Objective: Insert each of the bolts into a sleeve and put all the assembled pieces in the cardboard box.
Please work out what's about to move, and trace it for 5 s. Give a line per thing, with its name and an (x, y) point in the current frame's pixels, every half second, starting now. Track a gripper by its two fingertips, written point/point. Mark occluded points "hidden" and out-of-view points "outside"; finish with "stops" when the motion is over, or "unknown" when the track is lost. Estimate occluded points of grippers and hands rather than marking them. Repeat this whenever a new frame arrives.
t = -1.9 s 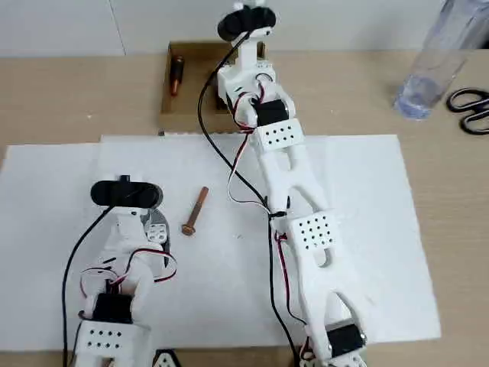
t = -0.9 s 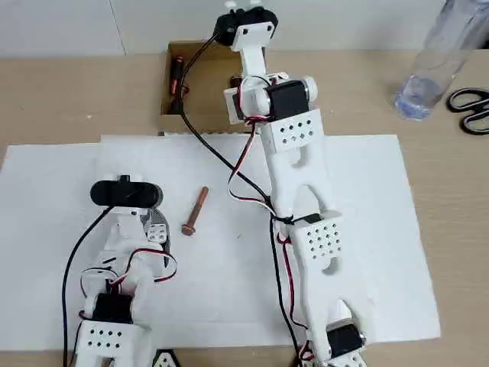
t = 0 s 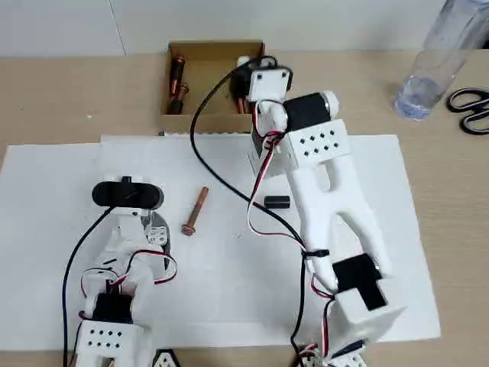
left gripper: (148, 213)/(154, 212) (148, 213)/(154, 212) (148, 213)/(154, 212) (148, 213)/(154, 212) (148, 213)/(154, 212) (149, 212)/(156, 212) (150, 209)/(165, 211) (152, 206)/(174, 210) (154, 197)/(180, 201) (157, 190)/(185, 192) (165, 210)/(193, 210)
right gripper: (260, 165)/(277, 155) (277, 210)/(283, 188) (282, 213)/(281, 190) (281, 211)/(280, 192) (279, 209)/(279, 194) (282, 209)/(283, 198) (304, 220)/(307, 209) (326, 230)/(330, 220) (351, 245)/(358, 235) (374, 258)/(384, 251) (377, 258)/(387, 252)

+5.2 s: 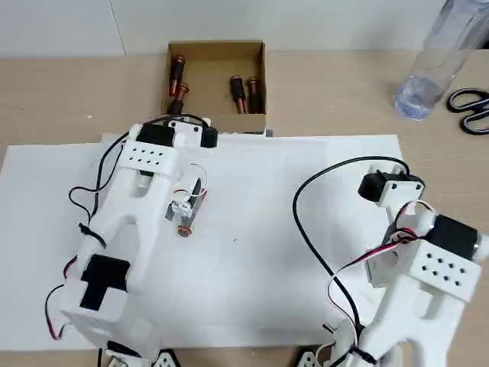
copper bolt: (193, 213) (193, 213) (196, 214) (191, 207) (183, 197) (174, 194) (165, 191) (154, 184) (159, 204) stops
left gripper: (168, 219)/(196, 217) (179, 215)/(203, 223) (185, 219)/(203, 226) (181, 213)/(197, 219) (175, 205)/(189, 208) (172, 203)/(183, 200) (168, 202)/(176, 193) (161, 193)/(168, 183) (159, 193)/(195, 148) (142, 205)/(196, 181) (133, 208)/(181, 200)

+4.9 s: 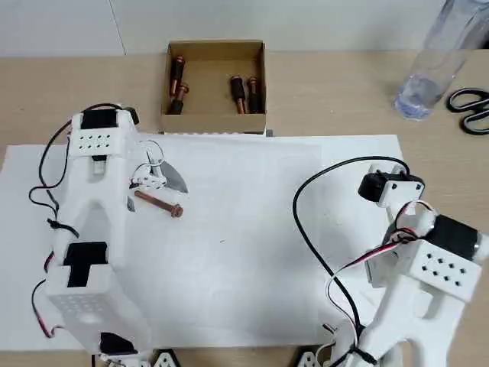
left gripper: (133, 211)/(187, 193) (132, 200)/(163, 219) (130, 192)/(142, 217) (136, 192)/(142, 208) (149, 193)/(155, 215) (159, 196)/(163, 219) (164, 199)/(167, 219) (167, 200)/(167, 213) (167, 200)/(168, 214) (169, 200)/(171, 221) (172, 196)/(172, 207)

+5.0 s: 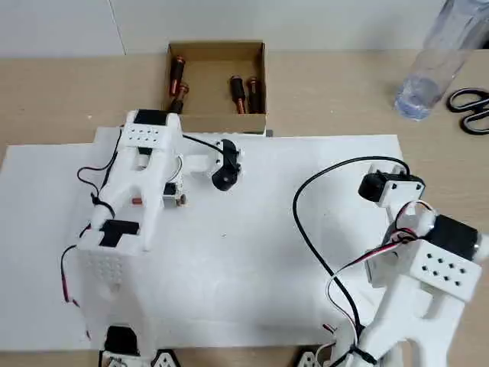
copper bolt: (159, 200) (163, 156) (174, 122) (168, 164) (116, 164) (144, 172) (166, 175) (180, 180) (189, 186) (190, 192) (193, 196)
black sleeve: hidden hidden (371, 246) (338, 215) (304, 189) (253, 186) (224, 194) (221, 211) (220, 222) stops
left gripper: (172, 196)/(172, 206) (175, 151)/(175, 163) (179, 117)/(188, 125) (162, 152)/(177, 158) (112, 149)/(130, 150) (125, 159)/(144, 157) (147, 162)/(166, 159) (162, 167)/(182, 163) (171, 172)/(191, 168) (172, 176)/(193, 173) (175, 180)/(195, 177)
right gripper: (378, 258)/(389, 252) (378, 258)/(389, 252) (365, 251)/(378, 245) (331, 221)/(345, 216) (296, 195)/(312, 190) (243, 190)/(259, 181) (212, 195)/(228, 184) (212, 215)/(227, 201) (212, 226)/(226, 212) stops

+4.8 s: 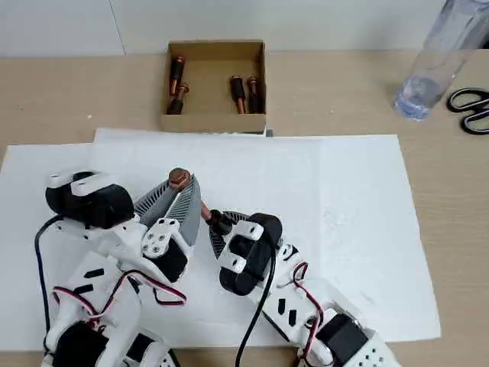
copper bolt: (191, 195) (196, 198) (202, 201) (208, 207) (215, 222) (219, 225) (227, 225) (229, 225) (239, 220) (275, 204) (275, 174)
black sleeve: (221, 222) (222, 223) (223, 224) (224, 224) (224, 227) (222, 229) (228, 225) (229, 225) (239, 220) (275, 205) (275, 175)
left gripper: (173, 179)/(193, 176) (178, 181)/(199, 179) (184, 184)/(204, 182) (189, 192)/(209, 190) (199, 211)/(220, 210) (202, 214)/(223, 213) (207, 208)/(237, 218) (185, 201)/(205, 208) (159, 198)/(166, 200) (147, 212)/(154, 212) (148, 218)/(154, 218)
right gripper: (212, 227)/(227, 213) (212, 228)/(227, 213) (213, 228)/(228, 214) (214, 230)/(229, 214) (215, 231)/(230, 215) (215, 232)/(229, 216) (217, 227)/(232, 211) (217, 226)/(233, 210) (227, 221)/(243, 208) (263, 206)/(281, 198) (263, 178)/(282, 170)

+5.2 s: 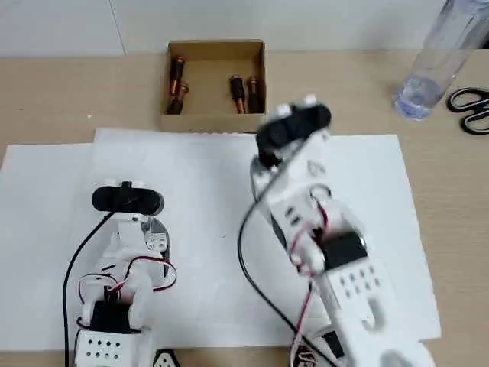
copper bolt: (270, 155) (254, 76) (236, 70) (231, 86) (225, 102) stops
black sleeve: (270, 157) (254, 78) (236, 71) (231, 87) (230, 106) stops
right gripper: (258, 160)/(277, 153) (246, 83)/(262, 79) (229, 78)/(244, 74) (225, 92)/(238, 86) (221, 99)/(242, 89) (228, 104)/(250, 97) (236, 110)/(257, 104) (272, 120)/(291, 116) (320, 164)/(337, 160) (319, 220)/(332, 217) (315, 233)/(325, 230)

